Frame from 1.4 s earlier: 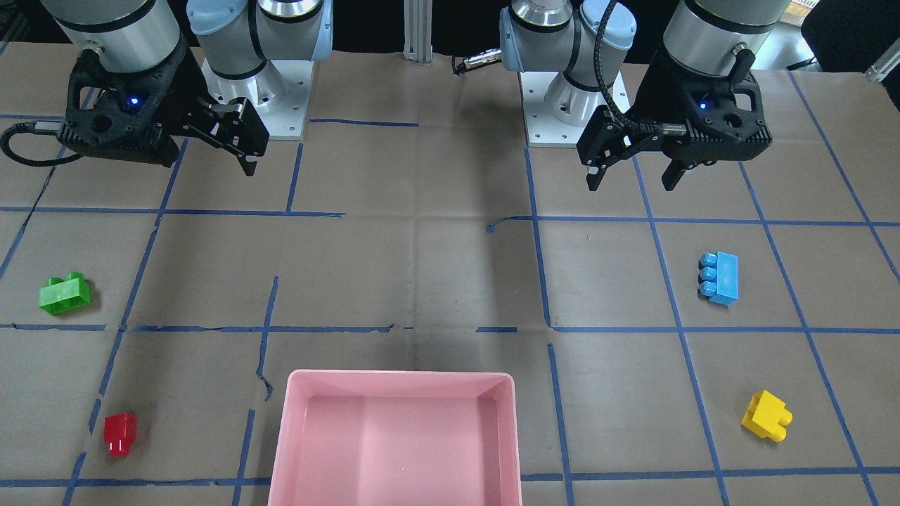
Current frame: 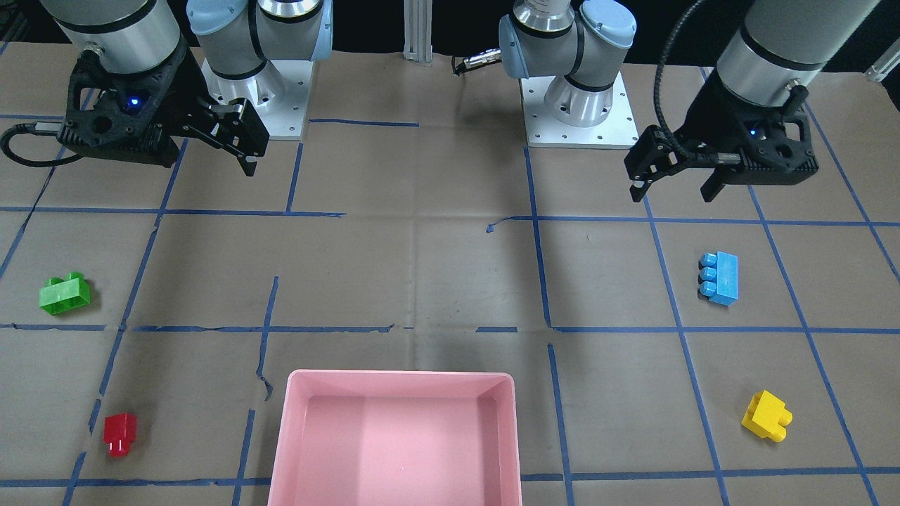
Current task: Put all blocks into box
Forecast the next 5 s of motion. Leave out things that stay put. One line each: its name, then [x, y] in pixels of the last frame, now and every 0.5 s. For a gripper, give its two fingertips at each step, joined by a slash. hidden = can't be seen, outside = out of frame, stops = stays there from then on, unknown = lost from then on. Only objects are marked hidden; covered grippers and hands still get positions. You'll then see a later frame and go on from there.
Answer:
blue block: [719, 277] [719, 277] [719, 277] [719, 277] [719, 278] [719, 282] [719, 284] [722, 286] [729, 291] [719, 306] [627, 361]
robot's left gripper: [698, 199]/[633, 198] [756, 226]/[698, 221] [789, 262]/[735, 250] [782, 292]/[732, 277] [752, 287]/[707, 271] [739, 283]/[697, 264] [741, 281]/[700, 263] [732, 279]/[703, 267] [739, 282]/[710, 271] [742, 291]/[711, 281] [683, 325]/[648, 317]
robot's right gripper: [252, 172]/[178, 164] [251, 172]/[176, 164] [235, 175]/[159, 168] [161, 184]/[82, 186] [66, 196]/outside [33, 235]/outside [53, 272]/outside [76, 282]/[21, 301] [87, 276]/[35, 294] [92, 275]/[41, 293] [89, 277]/[43, 293]

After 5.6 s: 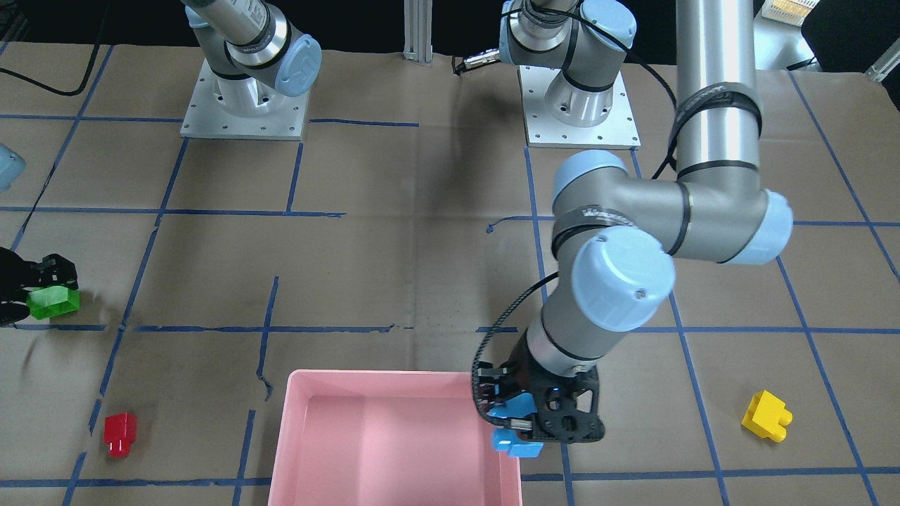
blue block: [517, 427] [493, 439] [469, 451] stops
green block: [53, 299] [34, 293] [15, 287] [127, 330] [245, 375] [302, 411] [356, 447] [365, 454] stops
yellow block: [766, 416] [766, 416] [766, 416] [766, 416] [766, 416] [766, 416] [766, 416] [766, 418] [766, 421] [693, 432] [606, 445]
robot's left gripper: [534, 400]/[493, 398] [476, 422]/[429, 422] [539, 421]/[478, 422] [705, 415]/[645, 417] [780, 408]/[722, 389] [796, 422]/[743, 390] [787, 429]/[737, 396] [781, 428]/[738, 400] [778, 427]/[744, 408] [756, 423]/[720, 408] [637, 440]/[596, 435]
robot's right gripper: [74, 284]/[35, 297] [33, 281]/outside [42, 275]/outside [159, 296]/[105, 298] [280, 355]/[228, 354] [356, 416]/[310, 416] [382, 427]/[321, 428] [364, 423]/[298, 425] [247, 419]/[174, 430] [144, 424]/[72, 447] [133, 441]/[68, 464]

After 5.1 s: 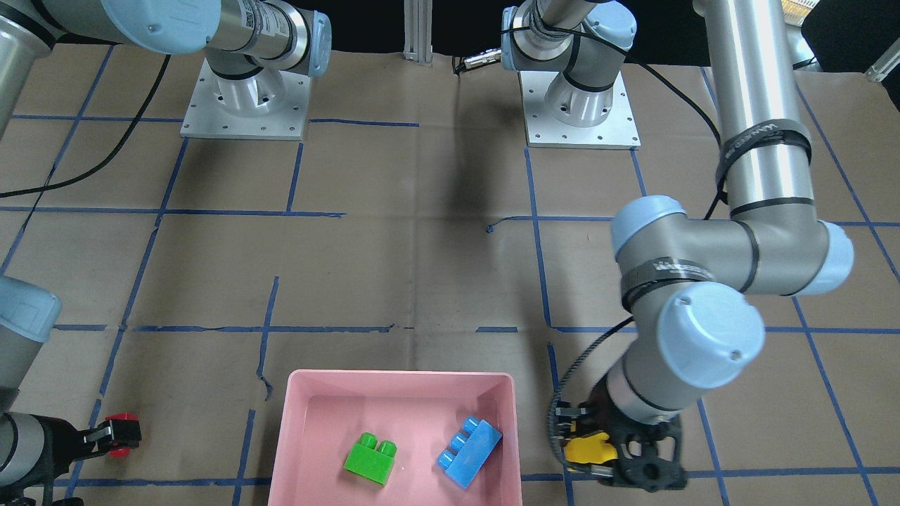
yellow block: [591, 447] [528, 436] [466, 424] [422, 416] stops
red block: [120, 433] [118, 433] [116, 434] [133, 432] [197, 422] [260, 413] hidden hidden hidden hidden [318, 440]
robot's left gripper: [610, 440]/[569, 436] [510, 429]/[468, 427] [502, 420]/[446, 418] [538, 369]/[473, 367] [581, 264]/[515, 261] [614, 189]/[545, 188] [639, 188]/[570, 190] stops
robot's right gripper: [135, 440]/[71, 463] [145, 435]/[91, 452] [143, 433]/[109, 443] [126, 440]/[103, 447] [124, 439]/[97, 445] [260, 421]/[233, 421] [366, 427]/[342, 424] [389, 442]/[334, 434] [389, 438]/[327, 433] [384, 435]/[319, 445] [362, 423]/[294, 439]

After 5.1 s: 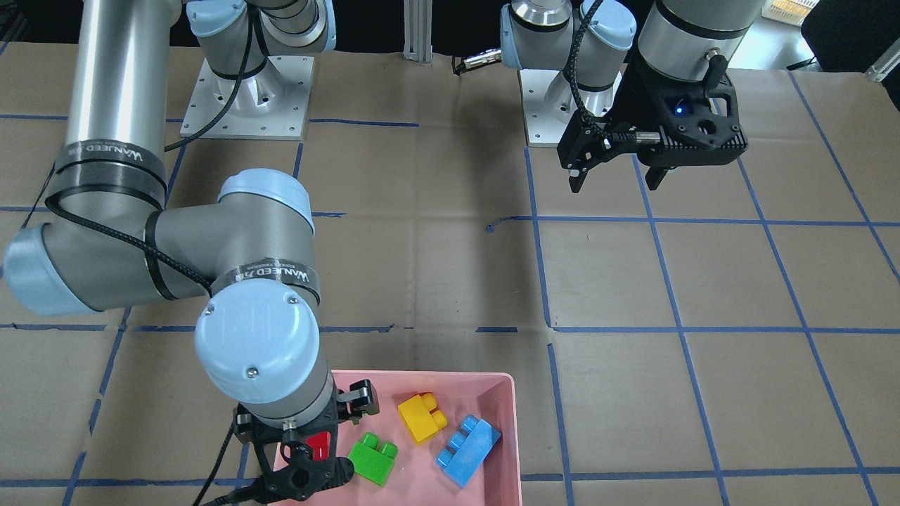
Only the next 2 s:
robot's right gripper: [350, 413]/[281, 427] [280, 319]/[207, 325] [258, 216]/[184, 216] [253, 184]/[178, 181] [259, 186]/[186, 182]

